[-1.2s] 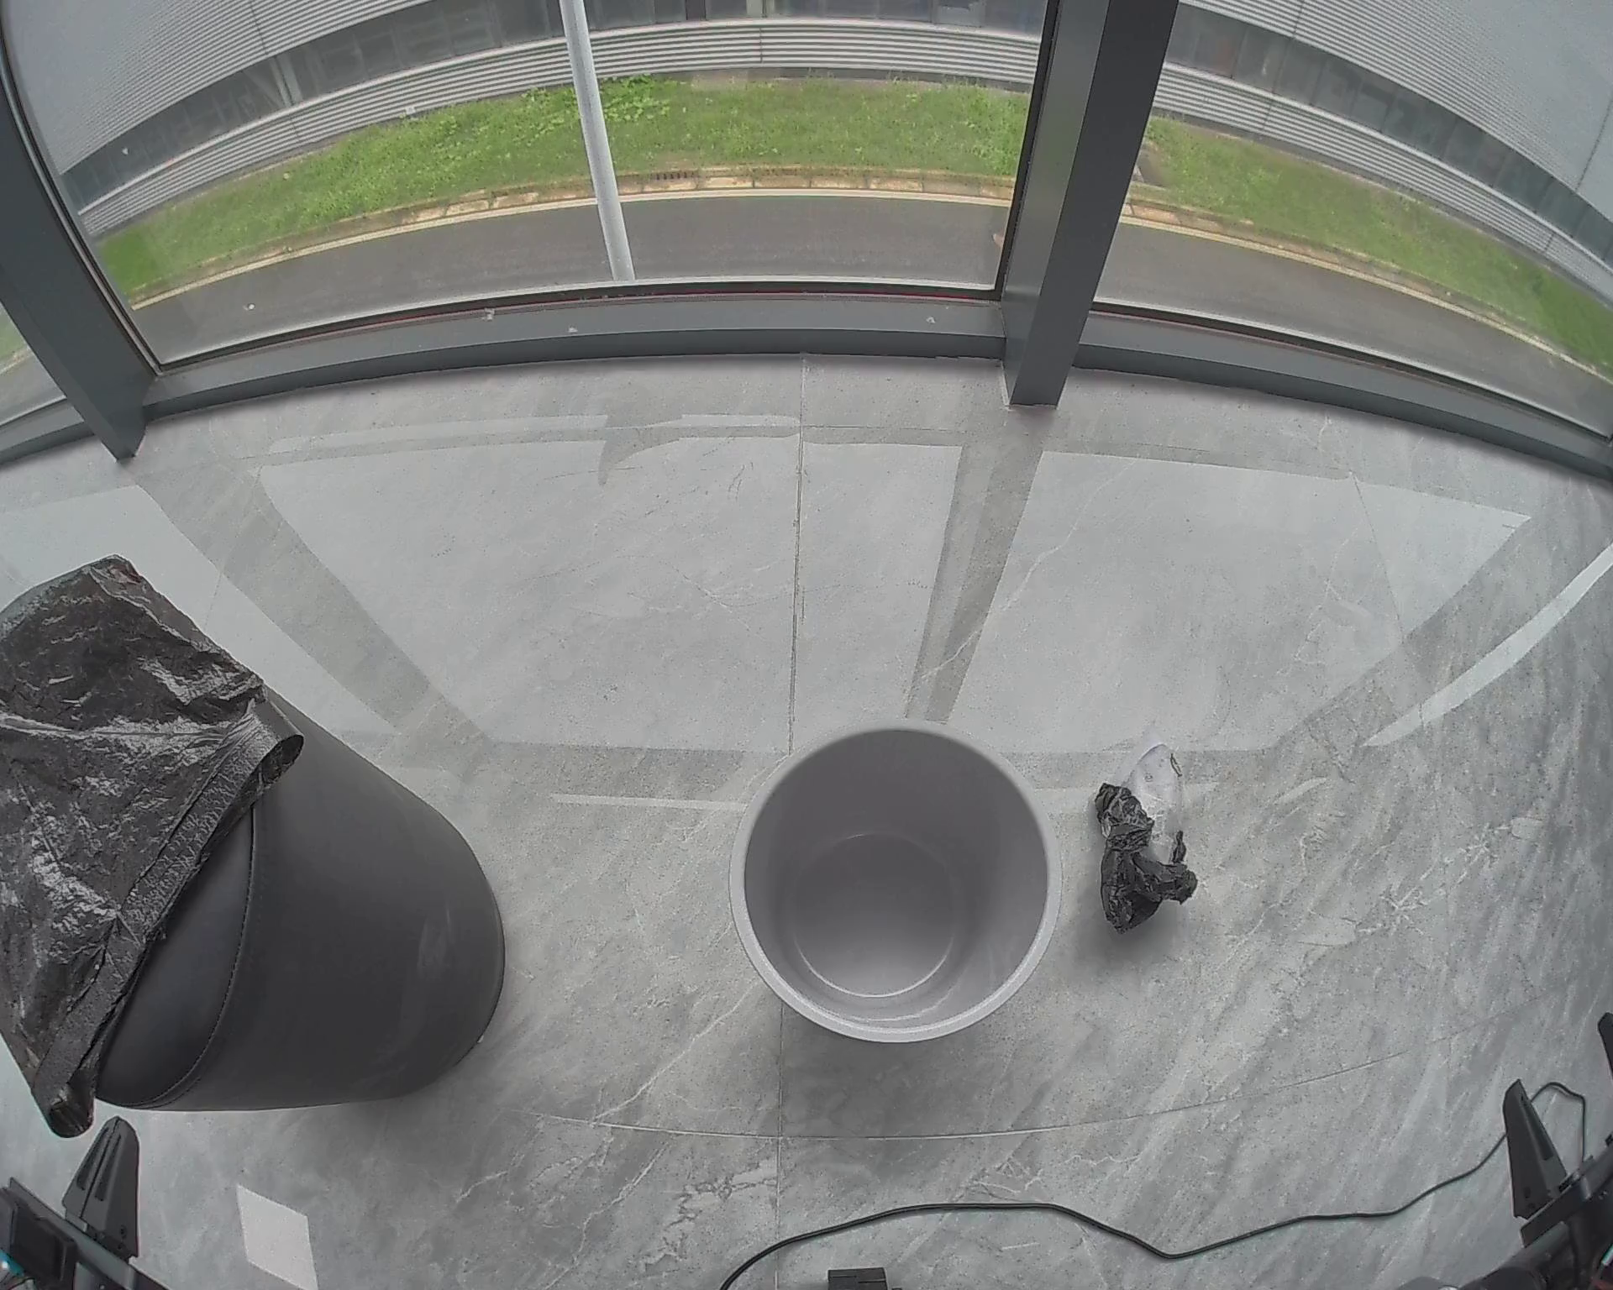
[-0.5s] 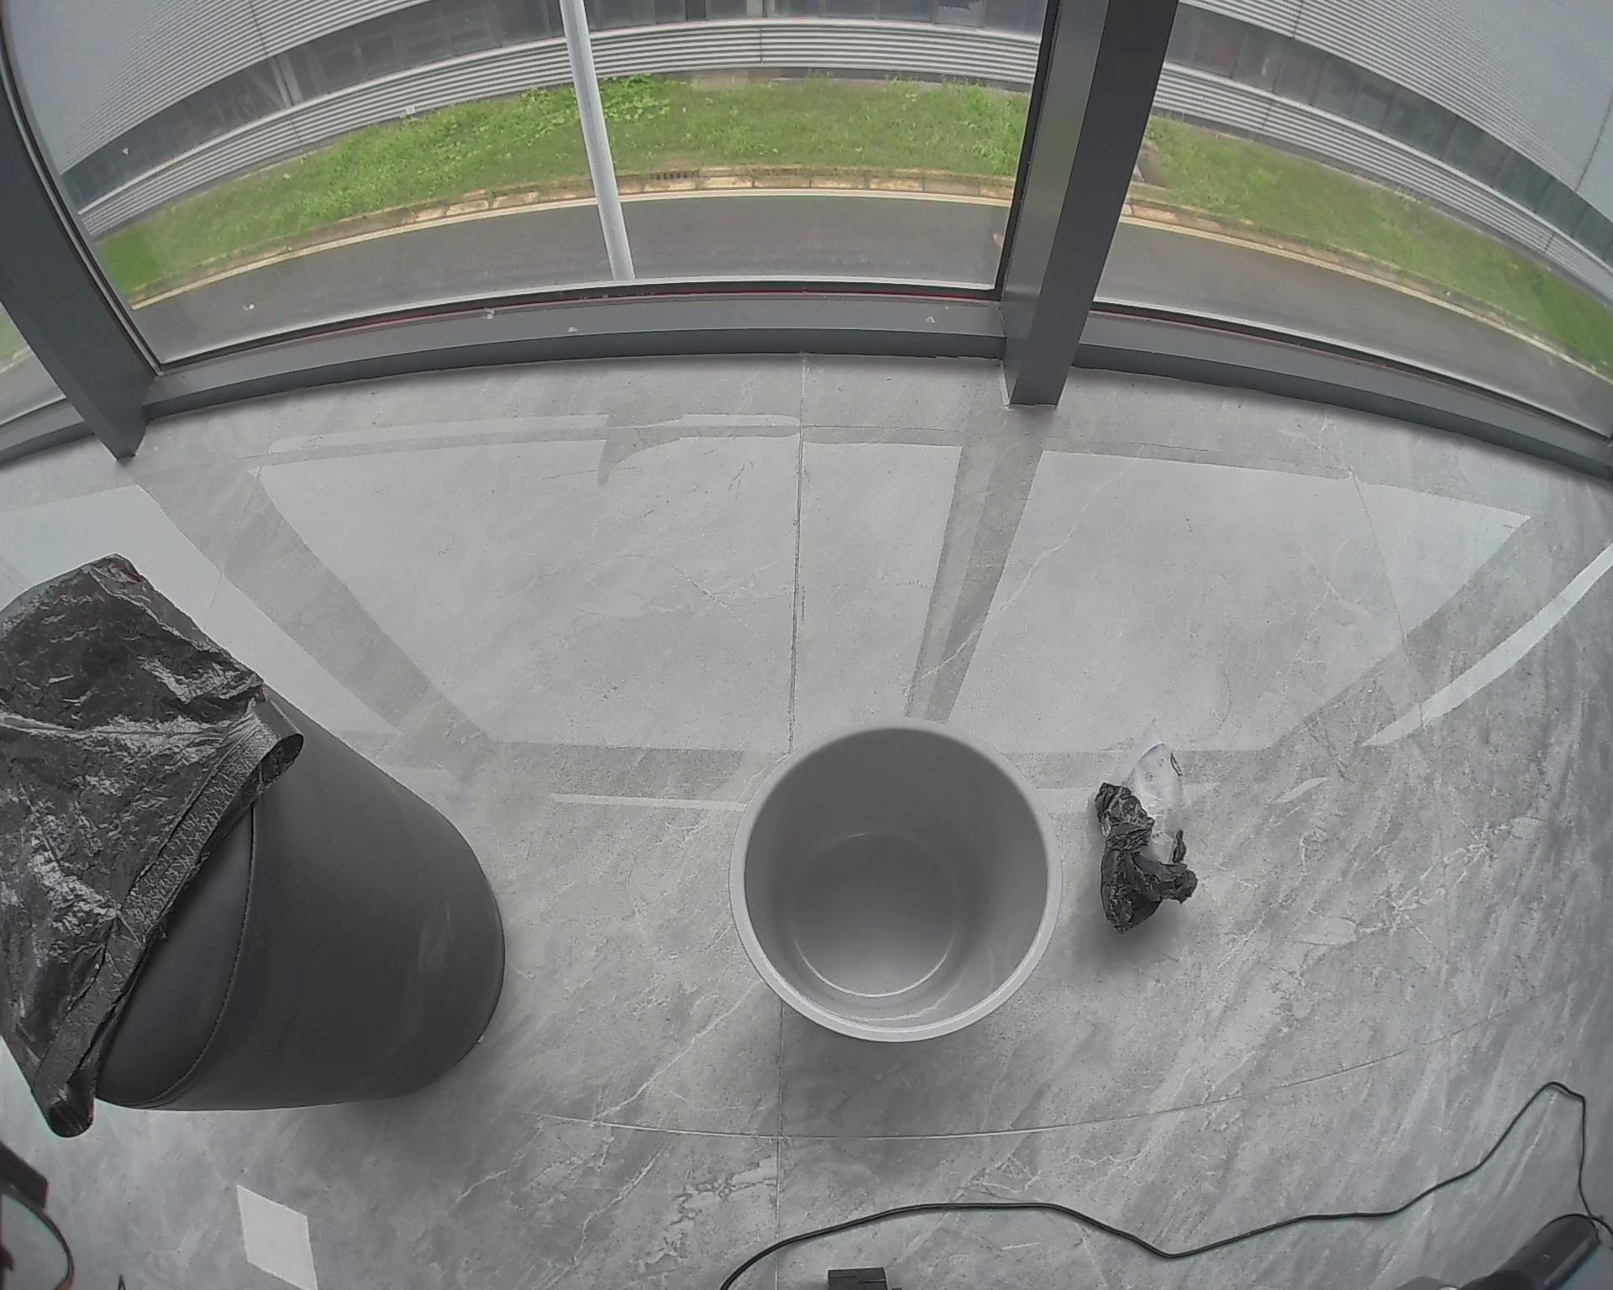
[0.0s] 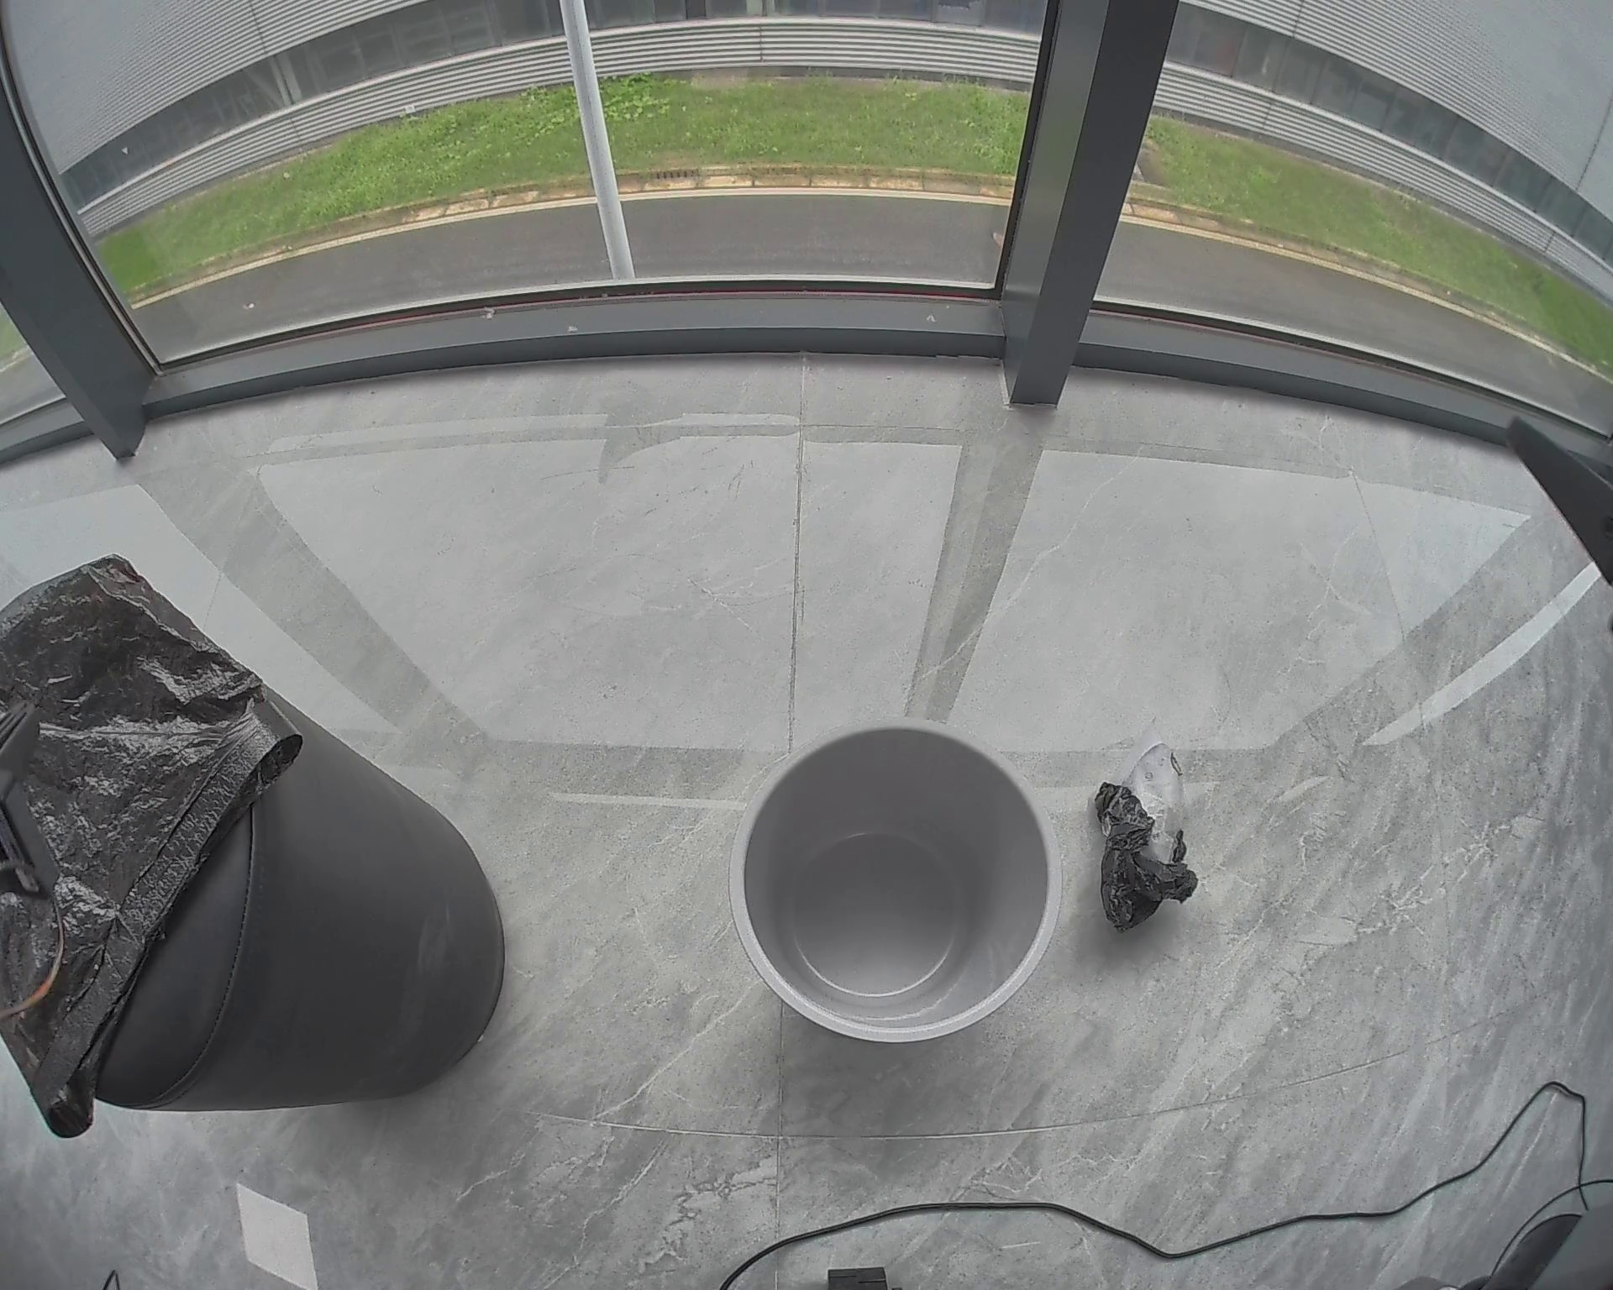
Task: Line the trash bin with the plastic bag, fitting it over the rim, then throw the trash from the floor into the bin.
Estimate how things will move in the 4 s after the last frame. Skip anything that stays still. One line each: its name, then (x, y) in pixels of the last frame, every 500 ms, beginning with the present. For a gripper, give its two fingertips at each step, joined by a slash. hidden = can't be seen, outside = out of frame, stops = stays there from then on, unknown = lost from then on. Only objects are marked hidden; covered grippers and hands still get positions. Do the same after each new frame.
robot's left gripper: (30, 708)/(35, 708) (139, 790)/(144, 793) (201, 836)/(207, 840) (243, 836)/(249, 840) (257, 775)/(263, 778) (272, 769)/(277, 772) (266, 717)/(272, 719) (281, 721)/(287, 723) (250, 681)/(255, 683)
robot's right gripper: (1498, 439)/(1554, 495) (1315, 488)/(1408, 531) (1295, 506)/(1391, 544) (1286, 516)/(1383, 552) (1286, 518)/(1382, 553) (1285, 519)/(1382, 554) (1285, 523)/(1382, 558) (1283, 528)/(1381, 562) (1279, 536)/(1377, 568)

